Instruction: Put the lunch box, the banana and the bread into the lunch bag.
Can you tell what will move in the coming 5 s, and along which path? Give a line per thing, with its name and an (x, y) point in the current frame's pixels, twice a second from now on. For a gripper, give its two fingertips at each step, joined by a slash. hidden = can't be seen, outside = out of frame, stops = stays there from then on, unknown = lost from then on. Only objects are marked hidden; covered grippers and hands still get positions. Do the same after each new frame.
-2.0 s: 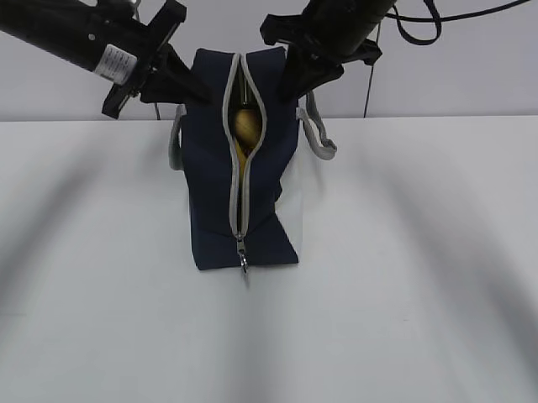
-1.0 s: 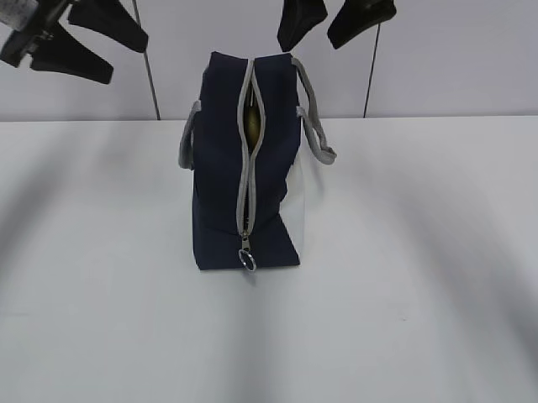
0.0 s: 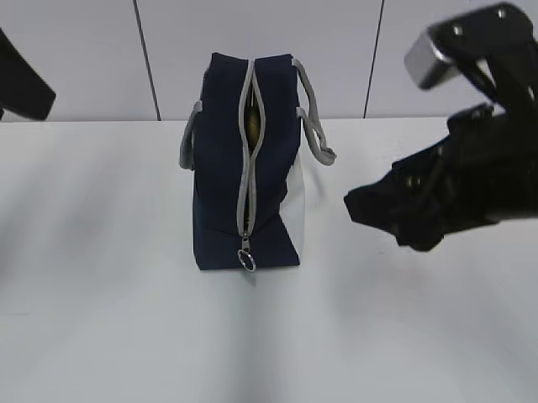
robot's left gripper: (4, 120)/(45, 107) (4, 183)/(46, 173) (7, 181)/(49, 170) (7, 181)/(49, 170) (8, 177)/(50, 166) (9, 175)/(50, 164) (9, 175)/(50, 164) (10, 174)/(50, 163) (10, 174)/(50, 163) (10, 174)/(50, 163) (13, 164)/(53, 153)
robot's right gripper: (354, 209)/(391, 177) (363, 202)/(405, 179) (333, 243)/(367, 216) (263, 297)/(289, 268) (235, 286)/(255, 266) (232, 281)/(246, 267) (243, 274)/(243, 274) (244, 272)/(244, 272) (231, 270)/(231, 270) (236, 244)/(236, 244) (225, 215)/(225, 215)

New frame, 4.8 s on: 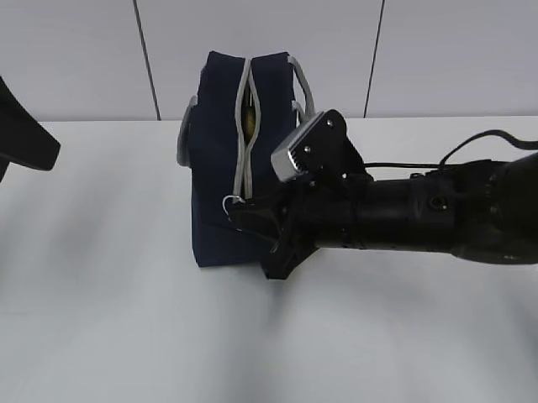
navy and white lunch bag: (243, 158) (238, 156) (234, 154) (232, 150) (232, 145) (234, 145) stops
robot's left gripper: (11, 171)/(51, 160) (15, 155)/(55, 144) (18, 144)/(57, 136) (31, 136)/(67, 128) (58, 139)/(91, 134) (100, 129)/(130, 122) (131, 142)/(158, 135) (149, 134)/(174, 133) (166, 113)/(186, 115) (181, 116)/(195, 119) (189, 120)/(197, 121)
robot's right gripper: (232, 219)/(232, 219) (211, 203)/(211, 203) (206, 163)/(206, 163) (207, 116)/(207, 116) (214, 72)/(214, 72) (234, 76)/(234, 76) (223, 64)/(223, 64) (222, 46)/(222, 46) stops

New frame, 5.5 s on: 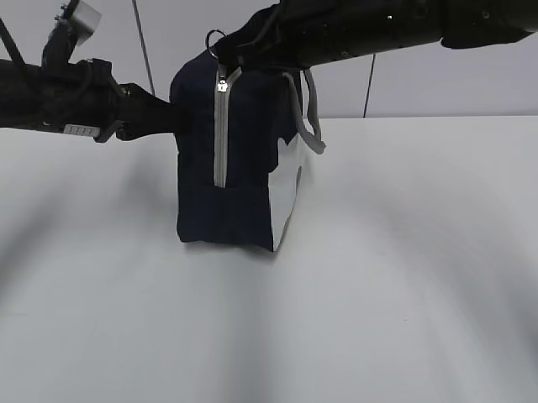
navy and white lunch bag: (238, 145) (238, 145) (239, 145) (240, 145) (240, 147) (239, 152) (238, 153) (237, 156) (237, 161) stops
robot's left gripper: (195, 122)/(195, 122) (195, 122)/(196, 122) (196, 126)/(196, 126) (197, 129)/(197, 129) (198, 136)/(198, 136) (198, 145)/(198, 145) (199, 148)/(199, 149) (199, 155)/(199, 155) (198, 162)/(198, 162) (197, 165)/(198, 165) (149, 134)/(160, 132)
robot's right gripper: (221, 51)/(221, 51) (219, 51)/(219, 51) (230, 27)/(230, 27) (238, 18)/(238, 18) (242, 16)/(242, 16) (254, 23)/(254, 23) (253, 25)/(253, 25) (253, 28)/(253, 28) (251, 42)/(251, 42) (252, 48)/(252, 48) (249, 39)/(249, 39)

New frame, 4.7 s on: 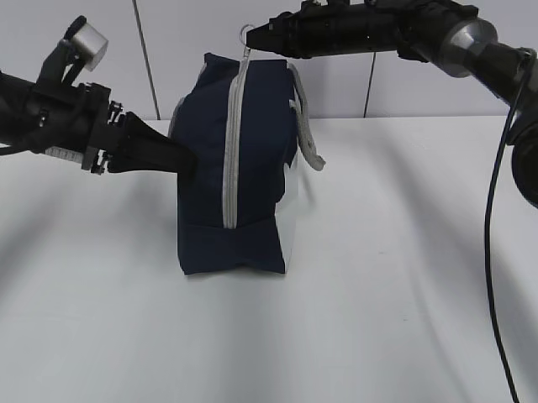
robot's left gripper: (190, 163)/(197, 165) (111, 84)/(126, 74) (160, 38)/(180, 20) (195, 63)/(214, 47) (205, 65)/(221, 53) (212, 66)/(227, 54) (219, 64)/(223, 61) (225, 62)/(226, 62) (230, 67)/(231, 66) (230, 61)/(231, 61) (233, 62)/(234, 61)
robot's right gripper: (249, 39)/(249, 39) (248, 40)/(248, 40) (248, 40)/(248, 40) (248, 40)/(248, 40) (248, 41)/(248, 41) (248, 41)/(248, 41) (249, 40)/(249, 40) (251, 38)/(251, 38) (252, 52)/(252, 52) (259, 51)/(259, 51) (262, 72)/(262, 72)

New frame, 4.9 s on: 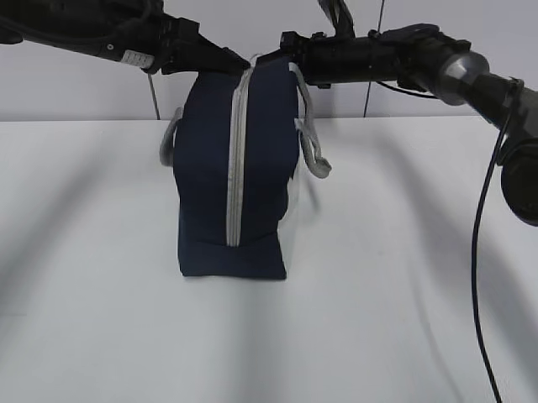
robot's left gripper: (233, 61)/(234, 61) (233, 63)/(234, 63) (233, 64)/(234, 63) (226, 56)/(246, 48) (196, 31)/(222, 20) (141, 42)/(173, 33) (90, 85)/(123, 78) (5, 170)/(41, 169) outside outside outside
robot's right gripper: (261, 67)/(261, 67) (264, 87)/(264, 87) (264, 93)/(264, 93) (271, 79)/(285, 84) (259, 23)/(273, 28) outside/(283, 0) outside (371, 73)/(405, 72) (395, 162)/(430, 150) (406, 167)/(442, 153) (409, 164)/(446, 150)

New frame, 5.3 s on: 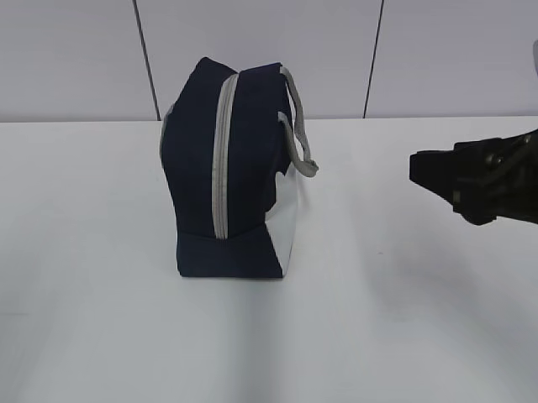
robot's right gripper: (411, 166)/(448, 153) (420, 175)/(459, 157) (461, 236)/(495, 205) outside outside outside stops

